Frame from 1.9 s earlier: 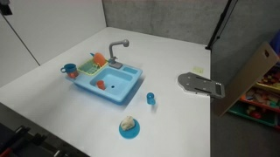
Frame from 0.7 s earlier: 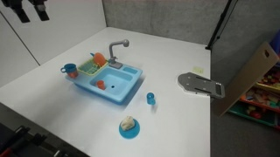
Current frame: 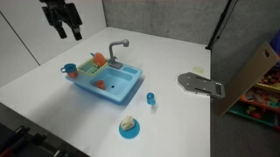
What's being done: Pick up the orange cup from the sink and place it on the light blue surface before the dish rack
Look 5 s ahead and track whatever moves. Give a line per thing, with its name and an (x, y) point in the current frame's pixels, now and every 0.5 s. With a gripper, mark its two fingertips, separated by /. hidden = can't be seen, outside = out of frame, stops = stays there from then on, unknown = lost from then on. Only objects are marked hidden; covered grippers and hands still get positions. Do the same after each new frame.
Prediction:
gripper: (79, 41)/(66, 39) (92, 62)/(82, 58) (99, 69)/(90, 65) (100, 70)/(91, 66) (104, 77)/(96, 72) (106, 80)/(96, 75) (109, 79)/(98, 74) (105, 82)/(94, 77) (107, 85)/(96, 80) (107, 88)/(96, 83) (105, 87)/(99, 85)

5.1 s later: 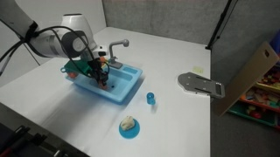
small orange cup: (103, 85) (103, 77) (98, 76) (92, 75) (87, 73) (85, 71) (83, 69) (81, 70) (80, 72) stops
gripper: (105, 85)/(100, 83) (105, 78)/(100, 76) (98, 73)/(93, 72) (92, 73)/(85, 72) (91, 74)/(84, 74) (91, 74)/(84, 74) (87, 68)/(80, 68) (85, 70)/(77, 71) (84, 72)/(77, 73) stops

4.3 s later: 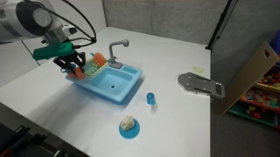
gripper: (84, 72)/(76, 74) (84, 73)/(77, 75) (86, 73)/(78, 74) (86, 73)/(79, 74) (88, 72)/(78, 75) (90, 69)/(75, 73) (93, 65)/(77, 69) (91, 64)/(74, 66) (88, 64)/(72, 63) (82, 55)/(66, 51) (72, 32)/(56, 28)

